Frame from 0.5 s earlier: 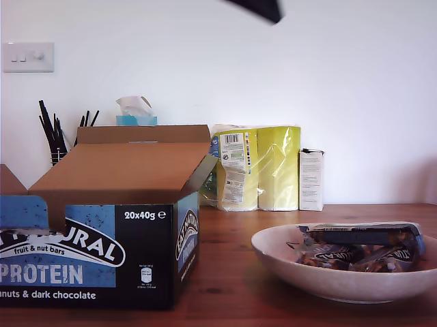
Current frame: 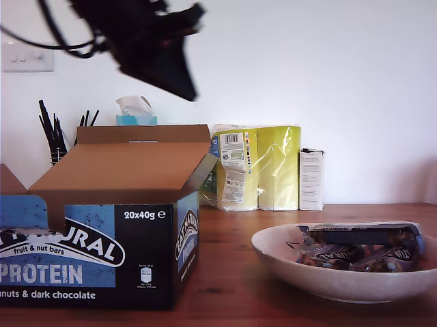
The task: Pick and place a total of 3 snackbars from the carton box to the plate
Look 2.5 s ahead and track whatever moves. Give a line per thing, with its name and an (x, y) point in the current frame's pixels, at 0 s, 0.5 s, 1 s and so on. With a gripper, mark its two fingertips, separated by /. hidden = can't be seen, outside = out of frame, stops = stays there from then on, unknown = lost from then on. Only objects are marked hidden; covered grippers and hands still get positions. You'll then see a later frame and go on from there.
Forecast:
left gripper: (193, 102)/(197, 95) (96, 92)/(100, 87) outside outside outside outside

